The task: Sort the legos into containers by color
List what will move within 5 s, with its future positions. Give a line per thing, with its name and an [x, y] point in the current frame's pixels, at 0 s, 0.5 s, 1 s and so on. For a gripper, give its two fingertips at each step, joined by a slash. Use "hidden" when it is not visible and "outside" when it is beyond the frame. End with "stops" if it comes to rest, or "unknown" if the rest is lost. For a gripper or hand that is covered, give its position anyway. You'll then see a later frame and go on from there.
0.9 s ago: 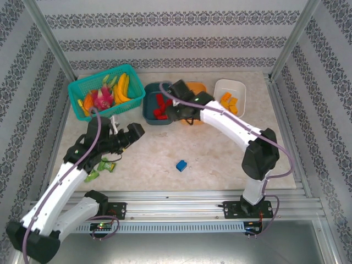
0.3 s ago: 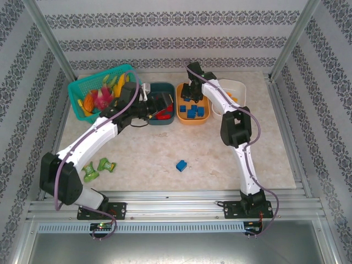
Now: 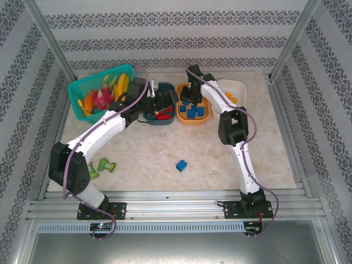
blue lego brick: [181, 166] [181, 166] hidden hidden hidden hidden hidden hidden hidden [196, 98] [196, 98]
robot's left gripper: [164, 107]/[178, 99] [163, 108]/[178, 101] [140, 142]/[155, 139] [134, 159]/[148, 156] [133, 160]/[147, 157] [132, 160]/[147, 157] [144, 137]/[159, 131] [162, 113]/[178, 106] [171, 102]/[185, 94] [169, 101]/[184, 93] [146, 109]/[163, 102]
robot's right gripper: [184, 100]/[190, 102] [183, 98]/[193, 101] [176, 139]/[190, 136] [177, 172]/[192, 165] [179, 170]/[190, 164] [180, 166]/[186, 162] [185, 120]/[194, 119] [192, 95]/[199, 97] [192, 96]/[198, 100] [189, 93]/[199, 99] [192, 85]/[210, 92]

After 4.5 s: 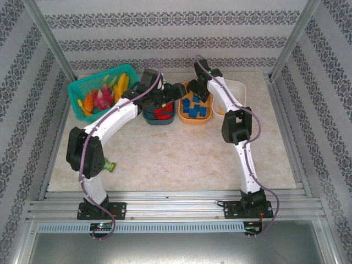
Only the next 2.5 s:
robot's left gripper: [169, 101]/[184, 93] [146, 108]/[164, 102] [113, 130]/[134, 124] [94, 143]/[116, 143] [99, 140]/[118, 139] [104, 126]/[123, 126]
robot's right gripper: [189, 93]/[200, 99] [192, 84]/[210, 91] [214, 130]/[234, 133] [230, 130]/[251, 132] [231, 127]/[251, 128] [230, 123]/[249, 124]

